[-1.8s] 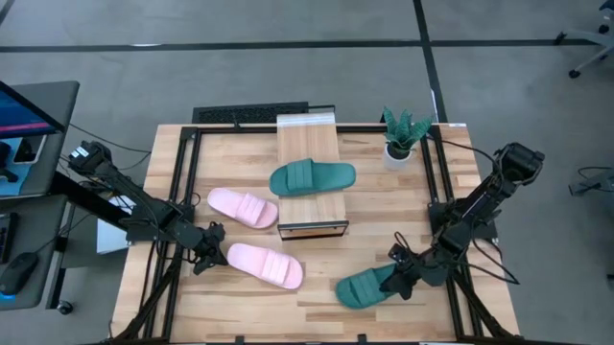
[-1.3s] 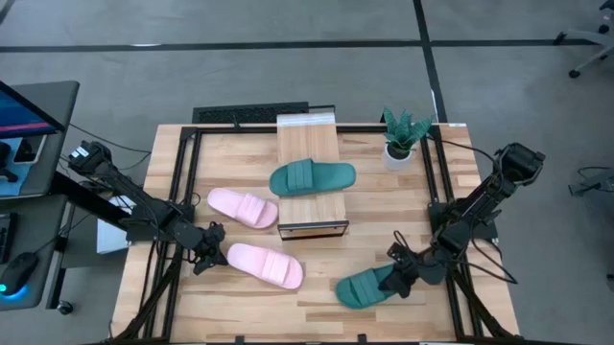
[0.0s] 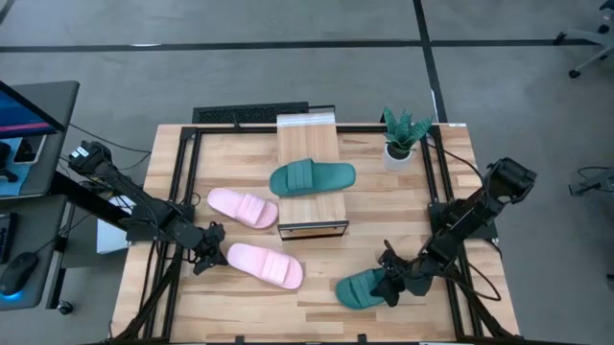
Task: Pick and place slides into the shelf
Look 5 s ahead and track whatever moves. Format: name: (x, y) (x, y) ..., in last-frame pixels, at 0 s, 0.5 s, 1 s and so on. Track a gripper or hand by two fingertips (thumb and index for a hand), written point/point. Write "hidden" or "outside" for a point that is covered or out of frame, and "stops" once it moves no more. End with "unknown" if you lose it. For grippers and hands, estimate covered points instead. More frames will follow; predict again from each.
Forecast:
green slide sandal: (375, 286) (374, 284) (373, 277) (365, 262) (345, 243) (325, 223) (313, 212) (307, 207) (312, 206) stops
human hand: outside outside (552, 237)/(545, 246) (488, 168)/(487, 178) (415, 120)/(423, 130) (343, 73)/(359, 82) (242, 48)/(258, 56) (123, 38)/(133, 45) outside outside outside
robot's right gripper: (371, 295)/(373, 292) (370, 290)/(370, 290) (373, 289)/(373, 289) (369, 261)/(369, 261) (353, 225)/(353, 225) (323, 225)/(323, 225) (300, 210)/(301, 210) (298, 208)/(298, 208) (301, 206)/(301, 206) stops

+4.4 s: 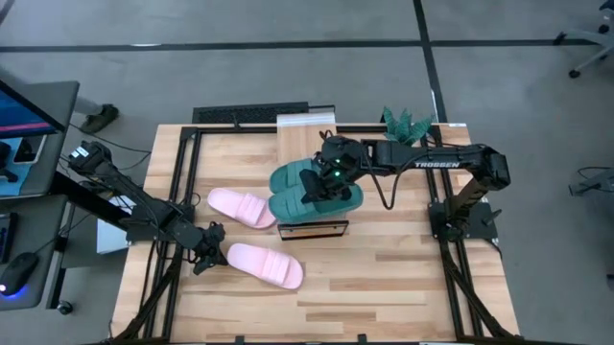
robot's right gripper: (303, 201)/(303, 201) (304, 205)/(304, 205) (294, 210)/(294, 210) (296, 209)/(298, 210) (299, 201)/(305, 202) (307, 201)/(315, 202) (343, 163)/(343, 156) (394, 163)/(392, 147) (421, 176)/(418, 163) (408, 192)/(405, 182) (392, 201)/(390, 193)

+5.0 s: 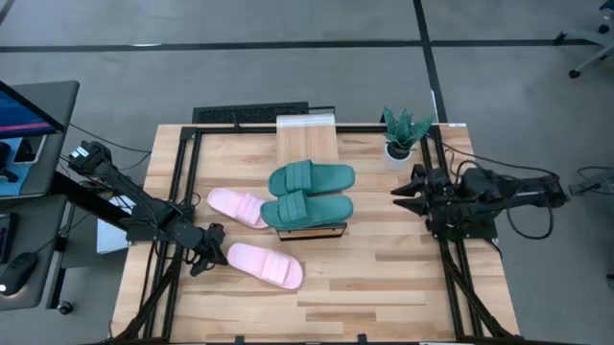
robot's left gripper: (227, 264)/(227, 264) (239, 247)/(239, 247) (240, 245)/(240, 245) (243, 251)/(243, 251) (231, 227)/(231, 227) (212, 182)/(212, 182) (223, 202)/(223, 202) (222, 206)/(223, 208) (231, 206)/(231, 207) (235, 195)/(236, 196) (238, 202)/(238, 202)
robot's right gripper: (392, 201)/(390, 193) (385, 208)/(383, 202) (386, 221)/(385, 214) (386, 217)/(386, 210) (385, 219)/(386, 213) (383, 222)/(384, 216) (383, 233)/(384, 227) stops

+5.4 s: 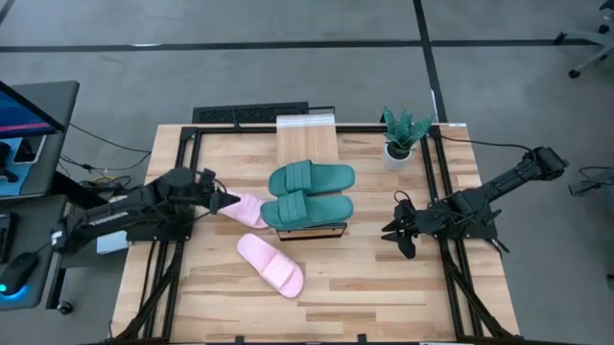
pink slide sandal: (244, 208) (244, 208) (244, 208) (244, 208) (244, 208) (246, 209) (247, 209) (247, 200) (246, 187) (246, 166) (248, 142)
robot's left gripper: (241, 199)/(241, 200) (244, 199)/(244, 200) (243, 195)/(244, 197) (244, 201)/(245, 203) (244, 202)/(246, 204) (246, 206)/(248, 208) (251, 211)/(253, 213) (251, 211)/(251, 211) (246, 191)/(246, 191) (239, 171)/(239, 171) (237, 135)/(237, 135)

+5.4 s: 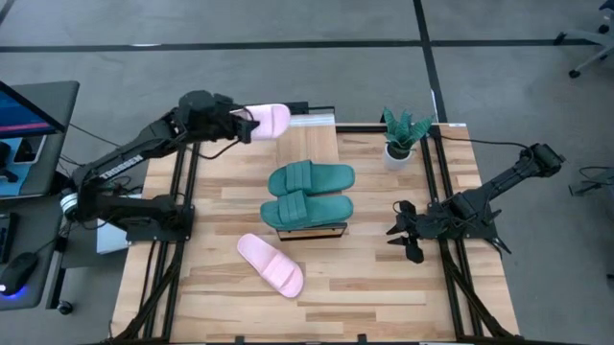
pink slide sandal: (249, 124) (272, 118) (293, 115) (304, 118) (308, 125) (312, 133) (316, 139) (316, 145) (313, 145) stops
robot's left gripper: (261, 122)/(261, 122) (280, 113)/(280, 113) (307, 114)/(307, 114) (316, 118)/(316, 118) (322, 123)/(322, 123) (325, 134)/(325, 134) (328, 144)/(328, 144) (329, 146)/(329, 146) (325, 145)/(325, 145) (328, 149)/(328, 149) (326, 153)/(329, 153)

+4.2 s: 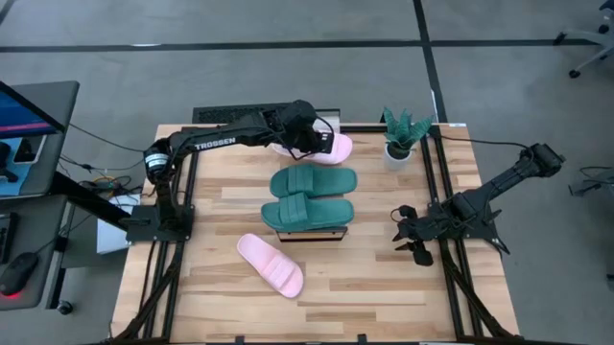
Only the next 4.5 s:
robot's left gripper: (327, 147)/(327, 147) (328, 151)/(329, 151) (323, 154)/(328, 154) (318, 153)/(325, 154) (317, 151)/(325, 153) (309, 143)/(318, 145) (277, 114)/(286, 118) (251, 126)/(261, 131) (257, 166)/(265, 171) (253, 190)/(261, 195)

